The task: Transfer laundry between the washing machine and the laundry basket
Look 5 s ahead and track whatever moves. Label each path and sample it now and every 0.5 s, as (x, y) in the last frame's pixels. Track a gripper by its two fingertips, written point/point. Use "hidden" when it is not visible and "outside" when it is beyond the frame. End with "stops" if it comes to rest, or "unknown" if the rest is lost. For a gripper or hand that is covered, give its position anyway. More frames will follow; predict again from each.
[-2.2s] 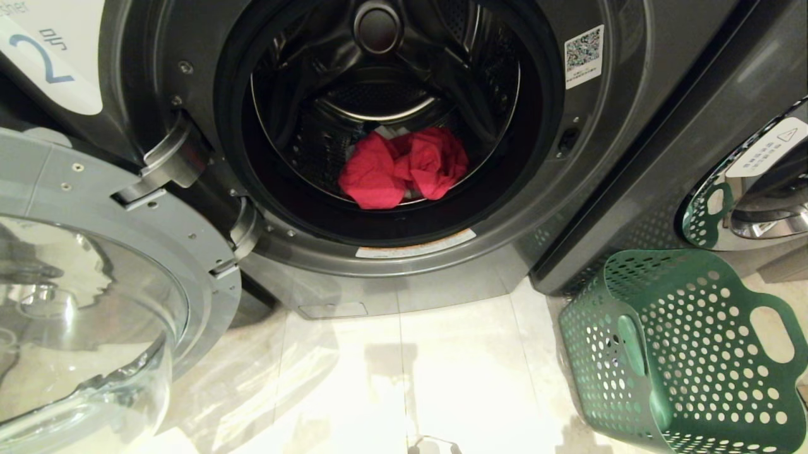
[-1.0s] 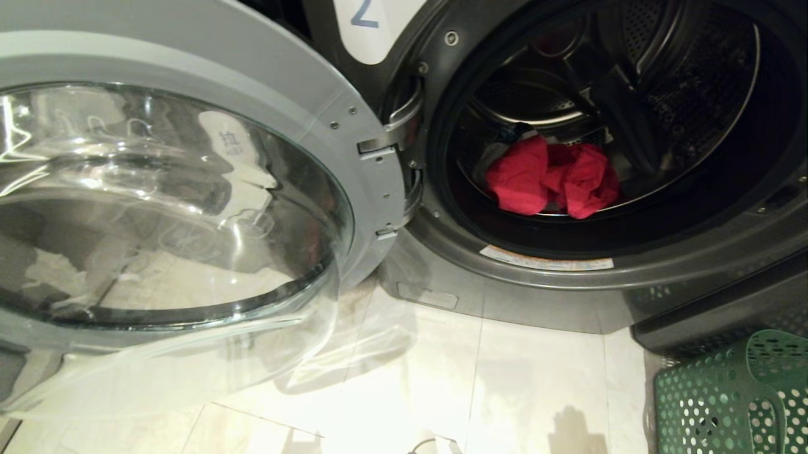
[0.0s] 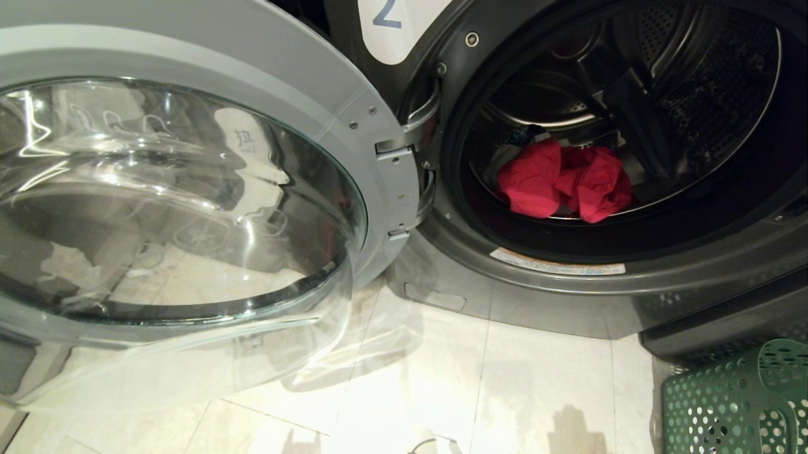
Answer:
robot's right gripper: outside outside outside outside outside outside outside (798, 437)/outside (776, 443)/outside outside outside

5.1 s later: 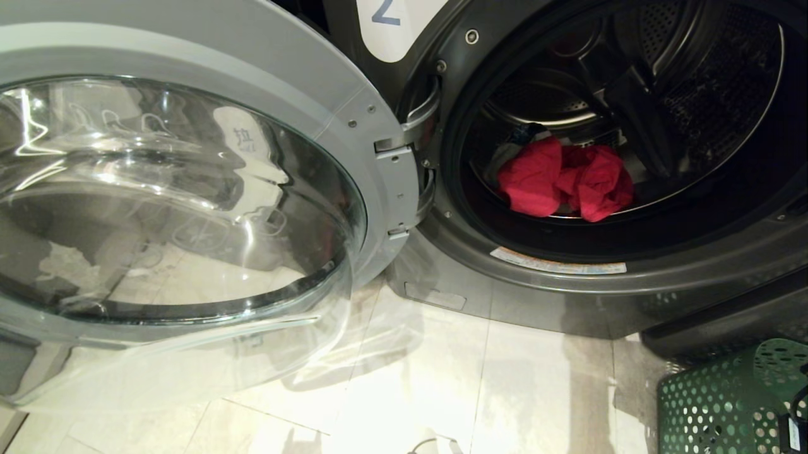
green perforated laundry basket: (737, 404) (715, 398) (696, 392) (690, 389) (686, 386) stops
robot's right gripper: outside outside (707, 447)/(709, 448) (691, 443)/(693, 443) (685, 420)/(687, 421) (679, 409)/(681, 409) (668, 401)/(670, 401) (658, 414)/(694, 413) (692, 407)/(760, 404) (631, 365)/(695, 345) (548, 249)/(613, 249)

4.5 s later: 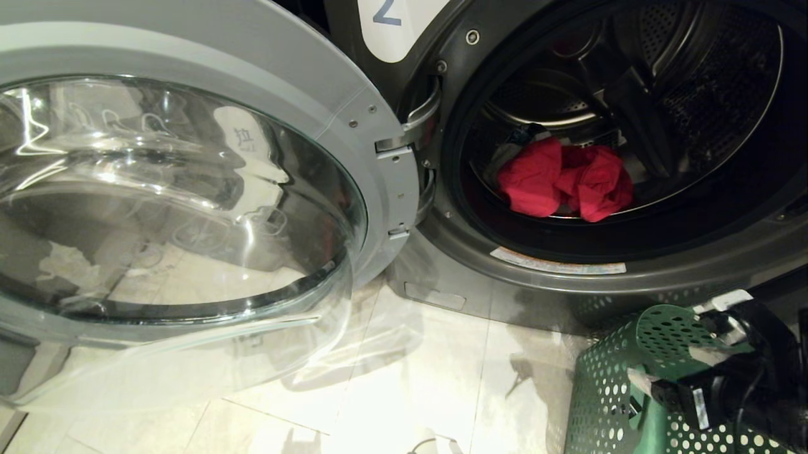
red garment: (564, 180) (564, 180) (564, 180) (564, 180) (564, 180) (564, 180) (563, 178) (563, 177) (564, 177) (601, 193) (638, 213)
robot's right gripper: (636, 369)/(701, 350) (551, 255)/(615, 253) (552, 210)/(617, 215) (589, 178)/(660, 185) (570, 168)/(633, 175) (567, 174)/(625, 180) (583, 175)/(604, 177) (599, 166)/(605, 167) (612, 167)/(619, 167) (665, 170)/(673, 170) (803, 145)/outside

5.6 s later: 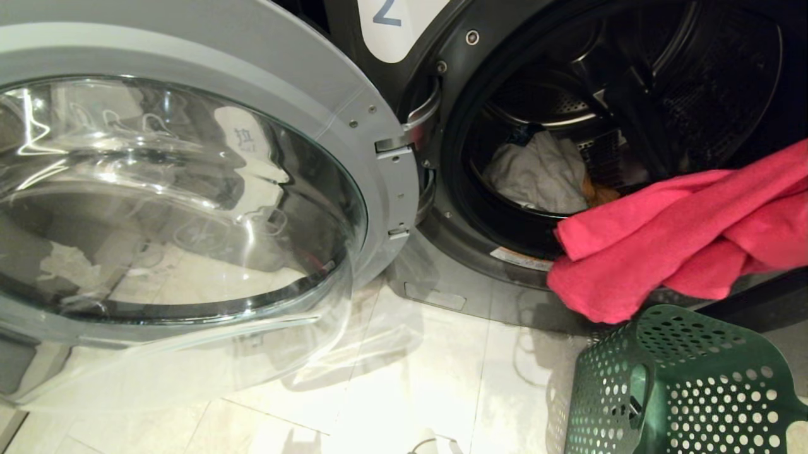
red garment: (683, 237) (732, 287) (748, 316) (755, 343) (735, 371) (719, 415) (711, 432) (718, 401) (685, 400) (644, 407) (644, 407)
robot's right gripper: outside outside outside outside outside outside outside outside outside (785, 334)/outside (668, 362)/(744, 340)

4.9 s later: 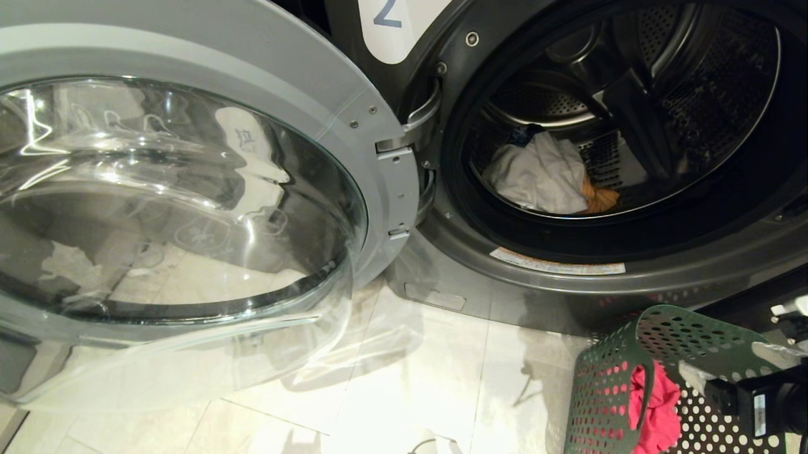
orange cloth: (595, 194) (595, 194) (595, 194) hidden hidden (595, 194) (595, 194) hidden hidden (574, 202) (571, 202)
robot's right gripper: (691, 362)/(769, 346) (601, 303)/(674, 286) (540, 212)/(605, 205) (537, 171)/(596, 172) (546, 164)/(599, 170) (542, 182)/(592, 189) (550, 186)/(590, 192) (569, 188)/(570, 188) (574, 170)/(576, 170) (564, 152)/(566, 153) (567, 153)/(569, 153)

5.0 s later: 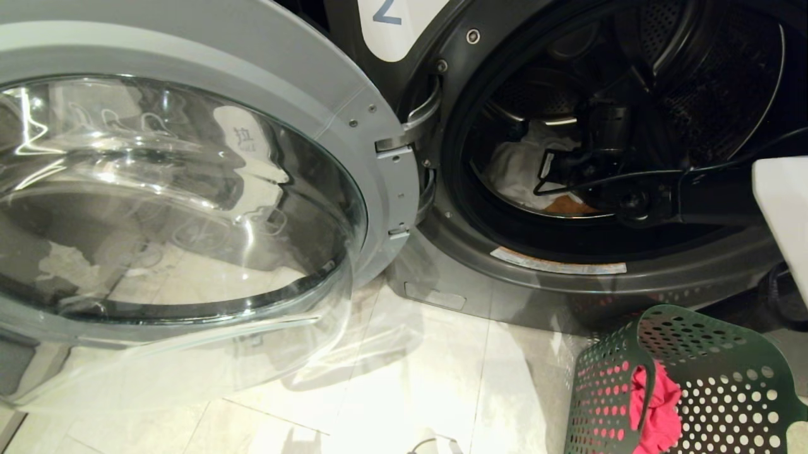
white T-shirt with blue print: (538, 166) (556, 181) (609, 222) (637, 220) (665, 218) (656, 242) (641, 270) (596, 281) stops
orange cloth: (571, 202) hidden (590, 175) (577, 187) (565, 198) (571, 190) (579, 180) stops
robot's right gripper: (567, 153)/(569, 153) (608, 166)/(611, 166) (690, 239)/(693, 239) (734, 250)/(738, 250) (803, 209)/(806, 209) outside outside outside (797, 299)/(800, 298) (623, 309)/(644, 310) (582, 276)/(637, 274)

